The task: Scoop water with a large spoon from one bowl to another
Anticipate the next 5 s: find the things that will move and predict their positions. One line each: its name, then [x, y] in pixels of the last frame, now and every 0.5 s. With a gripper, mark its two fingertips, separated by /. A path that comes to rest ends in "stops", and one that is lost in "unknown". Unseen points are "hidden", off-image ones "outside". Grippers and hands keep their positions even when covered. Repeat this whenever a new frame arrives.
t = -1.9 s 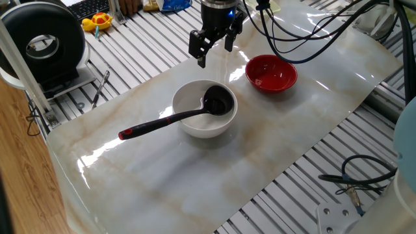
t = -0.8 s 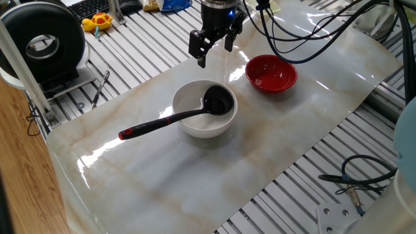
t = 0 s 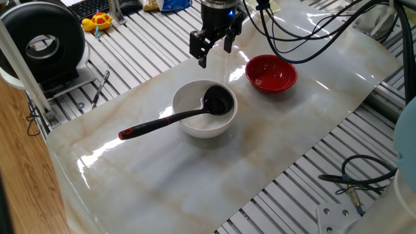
gripper: [214, 62]/[214, 62] [205, 61]/[206, 61] [200, 61]/[201, 60] [199, 60]/[200, 60] [199, 58]/[199, 57] [192, 68]/[192, 68] [187, 77]/[190, 74] [185, 85]/[189, 79] [182, 86]/[185, 76] [181, 91]/[182, 81] [180, 95]/[179, 82]

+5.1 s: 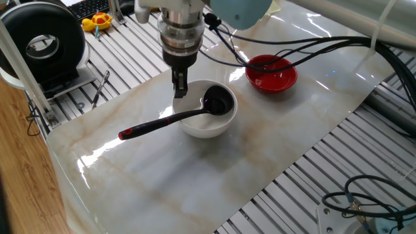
gripper: [178, 97]/[177, 84] [178, 100]/[176, 86] [172, 108]/[170, 94] [173, 109]/[170, 95] [171, 114]/[167, 100] [170, 116]/[164, 103] [164, 127]/[158, 113] [161, 132]/[155, 118] [160, 129]/[153, 115] [161, 127]/[154, 113] [164, 128]/[156, 115]

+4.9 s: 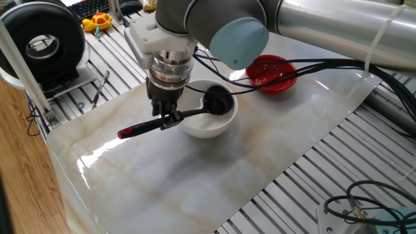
black ladle with red accents: [182, 113] [182, 113] [182, 113] [182, 113] [182, 113] [182, 113] [182, 114] [183, 116] [179, 114] [174, 109] [169, 105]
gripper: [164, 128]/[156, 115] [164, 131]/[157, 117] [162, 135]/[154, 121] [159, 135]/[152, 121] [159, 134]/[152, 121] [160, 135]/[153, 121] [162, 135]/[155, 121] [158, 128]/[158, 128] [156, 128]/[155, 127] [150, 121]/[150, 121] [143, 116]/[143, 115]

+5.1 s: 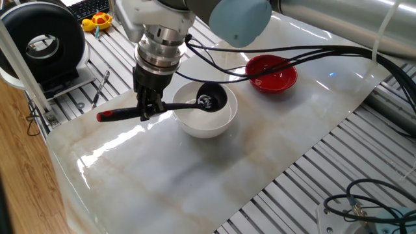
black ladle with red accents: [169, 105] [166, 105] [164, 106] [163, 107] [168, 105] [174, 101] [174, 100] [176, 99] [182, 97] [184, 97] [187, 96]
gripper: [142, 115]/[142, 115] [140, 115]/[140, 114] [137, 115]/[137, 114] [136, 115]/[136, 115] [141, 115]/[141, 114] [148, 110]/[147, 110] [145, 108]/[145, 108] [150, 107]/[150, 107] [156, 106]/[156, 105] stops

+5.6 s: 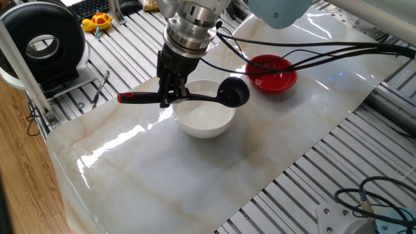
black ladle with red accents: [190, 95] [190, 95] [194, 94] [202, 90] [202, 90] [205, 89] [214, 87] [216, 87] [220, 86] [226, 84] [228, 82]
gripper: [162, 102]/[162, 102] [161, 102]/[161, 101] [168, 101]/[168, 100] [177, 98]/[177, 98] [174, 96]/[174, 96] [181, 96]/[180, 95] [192, 95]/[192, 94] [191, 94]/[191, 93] [195, 92]/[195, 91] [207, 90]/[206, 89] [203, 87]/[203, 87]

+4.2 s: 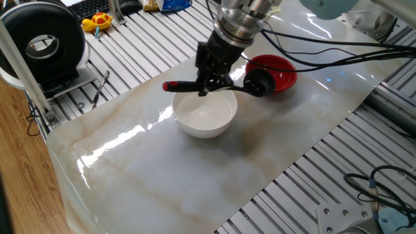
black ladle with red accents: [224, 85] [228, 83] [227, 82] [227, 81] [237, 78] [244, 76] [245, 74] [246, 71] [246, 65] [245, 61] [243, 60]
gripper: [199, 91]/[198, 91] [207, 89]/[206, 89] [202, 86]/[202, 86] [201, 85]/[201, 84] [212, 83]/[212, 83] [220, 81]/[220, 81] [221, 79]/[221, 79] [222, 76]/[221, 76] [222, 70]/[222, 70] [222, 67]/[222, 67] [220, 67]/[220, 67]

